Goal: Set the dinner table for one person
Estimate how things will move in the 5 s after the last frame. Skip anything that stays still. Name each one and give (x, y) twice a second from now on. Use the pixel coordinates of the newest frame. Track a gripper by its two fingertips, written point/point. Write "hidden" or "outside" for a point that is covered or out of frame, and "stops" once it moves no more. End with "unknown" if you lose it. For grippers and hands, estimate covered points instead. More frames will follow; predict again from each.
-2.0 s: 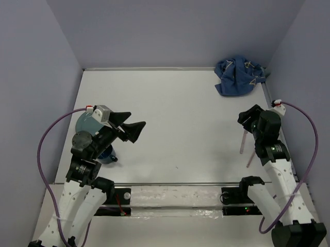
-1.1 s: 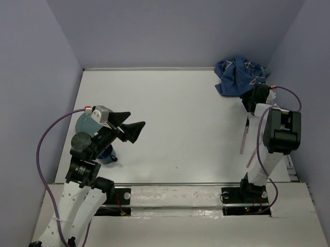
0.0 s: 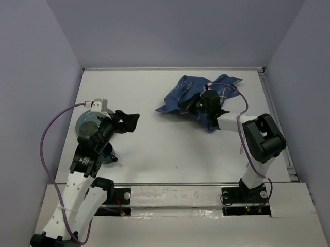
blue cloth placemat: (198, 98) (194, 107) (194, 107) (194, 107) (194, 107) (191, 109) (190, 110) (189, 109) (188, 107) (187, 120) (174, 113)
robot's left gripper: (123, 113)/(138, 114) (144, 131)/(154, 129) (152, 136)/(161, 132) (155, 131)/(162, 126) (158, 125)/(158, 125) (149, 115)/(149, 115) (147, 118)/(147, 118) (146, 118)/(146, 118) (130, 97)/(130, 97) (122, 83)/(122, 83) (120, 74)/(120, 74)
robot's right gripper: (180, 105)/(180, 105) (187, 119)/(195, 124) (200, 123)/(208, 126) (203, 128)/(211, 131) (207, 132)/(216, 137) (216, 134)/(224, 140) (218, 126)/(223, 131) (222, 128)/(222, 128) (243, 101)/(243, 101) (256, 80)/(256, 80) (229, 75)/(229, 75)

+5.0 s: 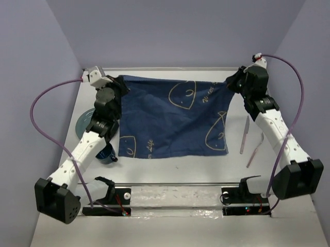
blue cloth placemat: (174, 117) (175, 81) (176, 102) (177, 109) (178, 114) stops
robot's left gripper: (121, 76)/(121, 76) (114, 62)/(114, 62) (128, 125)/(128, 125) (126, 128)/(126, 128) (120, 131)/(130, 124) (109, 108)/(122, 104) (97, 106)/(115, 103) (97, 111)/(115, 108) (86, 114)/(105, 108) (74, 122)/(90, 111) (71, 123)/(88, 111)
robot's right gripper: (229, 77)/(229, 77) (239, 58)/(239, 58) (218, 133)/(218, 133) (218, 134)/(218, 134) (215, 137)/(221, 140) (217, 131)/(220, 132) (219, 139)/(219, 139) (214, 137)/(219, 140) (145, 146)/(153, 139) (109, 143)/(119, 136) (111, 146)/(112, 146)

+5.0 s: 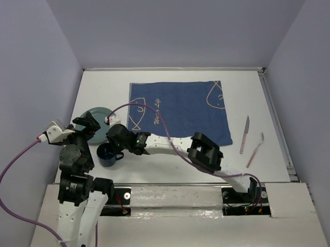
dark blue mug: (108, 155) (127, 139) (211, 81) (211, 85) (211, 86) (212, 88) stops
teal plate: (96, 126) (96, 126) (96, 126) (96, 126) (96, 126) (96, 126) (96, 126) (96, 126) (96, 126) (96, 122) (96, 118)
robot's left gripper: (71, 123)/(88, 111) (72, 123)/(89, 111) (83, 117)/(100, 109) (87, 116)/(104, 108) (91, 115)/(108, 108) (98, 119)/(113, 110) (99, 144)/(107, 130) (101, 147)/(104, 134) (102, 142)/(103, 133) (102, 136)/(102, 133) (98, 129)/(98, 129)
robot's right gripper: (111, 146)/(112, 146) (135, 129)/(135, 129) (219, 79)/(219, 79) (220, 83)/(220, 83) (221, 84)/(221, 84) (214, 80)/(226, 84) (195, 95)/(206, 98) (192, 115)/(201, 117) (192, 118)/(200, 119) (191, 122)/(200, 123) (190, 123)/(199, 124)

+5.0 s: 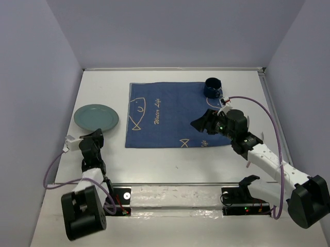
teal plate: (96, 118) (94, 106) (146, 90) (182, 113) (180, 106) (177, 107) stops
robot's left gripper: (98, 129)/(98, 129) (95, 120)/(95, 120) (136, 104)/(136, 104) (165, 112)/(165, 112) (164, 104)/(164, 104) (162, 106)/(162, 106) (155, 108)/(162, 103) (145, 102)/(156, 97) (130, 112)/(144, 118) (128, 124)/(143, 133) (128, 125)/(143, 135)
robot's right gripper: (190, 123)/(199, 124) (189, 125)/(197, 125) (196, 118)/(206, 119) (210, 114)/(221, 116) (211, 117)/(222, 119) (209, 121)/(220, 122) (211, 121)/(221, 123) (223, 125)/(225, 126) (235, 134)/(241, 139) (242, 139)/(248, 145) (242, 139)/(245, 142)

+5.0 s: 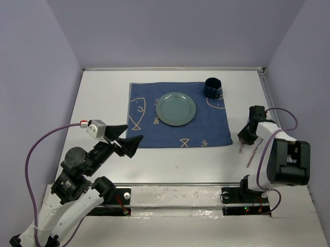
pink-handled knife: (245, 134) (247, 134) (242, 116) (204, 118) (198, 112) (199, 111) stops
robot's left gripper: (128, 125)/(143, 135) (128, 126)/(143, 135) (129, 124)/(144, 131) (124, 120)/(141, 124) (125, 119)/(141, 124) (125, 119)/(141, 124) (125, 119)/(141, 124) (125, 119)/(141, 124) (124, 122)/(140, 129) (123, 124)/(138, 133) (121, 126)/(136, 134)
robot's right gripper: (242, 139)/(245, 142) (243, 140)/(243, 140) (239, 124)/(239, 124) (205, 125)/(206, 125) (201, 119)/(202, 119) (201, 117)/(201, 117) (202, 117)/(203, 117) (200, 115)/(207, 116) (249, 129)/(255, 134) (257, 142)/(265, 152) (258, 147)/(260, 149)

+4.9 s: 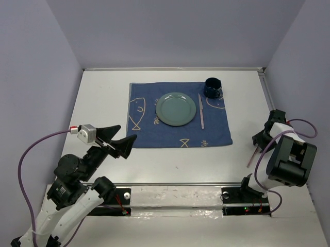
pink-handled fork: (256, 150) (252, 149) (200, 122) (178, 121) (177, 124) (177, 126) (159, 112) (149, 111) (147, 112) stops
robot's left gripper: (121, 125)/(136, 134) (121, 126)/(136, 134) (142, 127)/(155, 135) (168, 140)/(179, 142) (177, 133)/(180, 133) (178, 132)/(180, 133) (161, 119)/(163, 119) (146, 117)/(147, 117) (147, 115)/(149, 115) (148, 115)/(149, 115) (139, 115)/(154, 116)
robot's right gripper: (257, 145)/(262, 152) (255, 147)/(255, 147) (201, 117)/(201, 117) (176, 116)/(176, 116) (174, 121)/(174, 121) (175, 122)/(175, 122) (180, 120)/(189, 119) (197, 137)/(208, 136) (201, 142)/(211, 142) stops

